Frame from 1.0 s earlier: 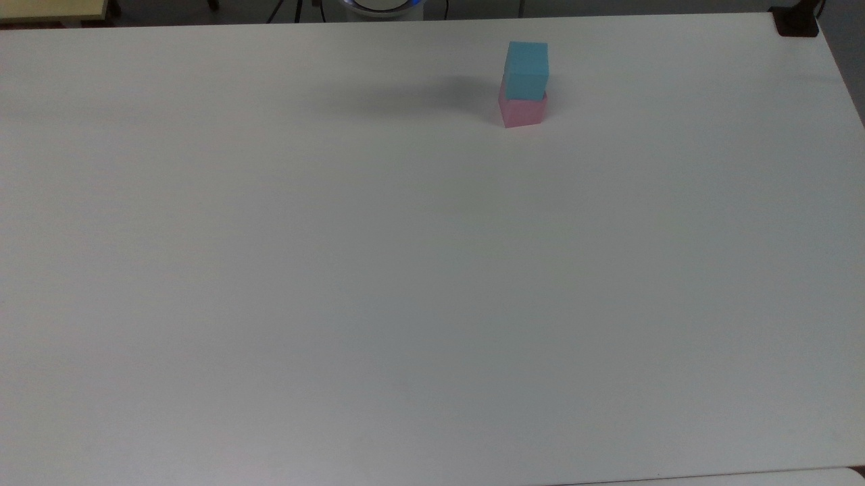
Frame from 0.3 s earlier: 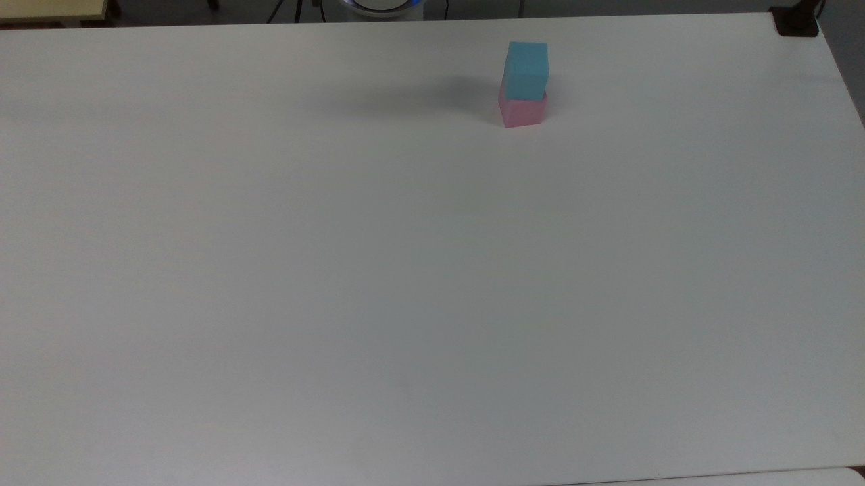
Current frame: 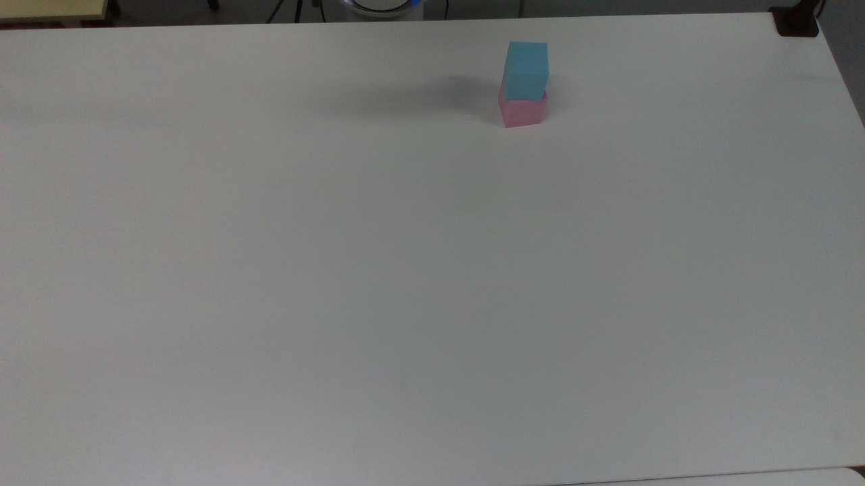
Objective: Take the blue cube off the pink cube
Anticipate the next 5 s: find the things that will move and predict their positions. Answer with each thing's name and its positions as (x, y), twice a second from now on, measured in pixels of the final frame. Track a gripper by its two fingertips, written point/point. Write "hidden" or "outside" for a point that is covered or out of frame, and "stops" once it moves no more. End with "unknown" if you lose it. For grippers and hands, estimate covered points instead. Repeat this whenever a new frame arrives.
blue cube: (526, 70) (526, 70) (526, 70) (526, 70) (526, 70) (527, 71) (527, 74) (474, 100) (359, 159) (339, 202) (337, 204)
robot gripper: outside outside outside (457, 35)/(523, 19) (491, 51)/(553, 39) (502, 70)/(557, 62) (506, 78)/(550, 71) (451, 101)/(498, 93) (334, 159)/(380, 157) (313, 201)/(362, 199) (294, 184)/(362, 188)

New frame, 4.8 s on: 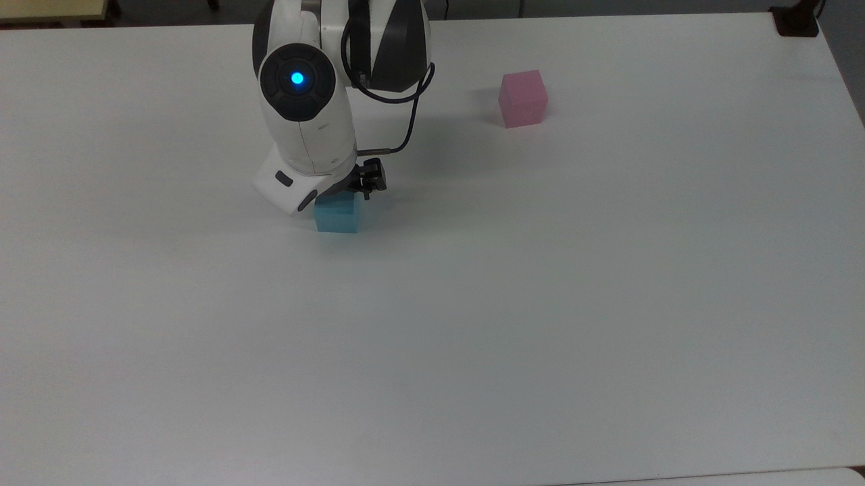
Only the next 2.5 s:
robot gripper: (301, 197)/(366, 198) (284, 165)/(355, 173) outside outside outside outside

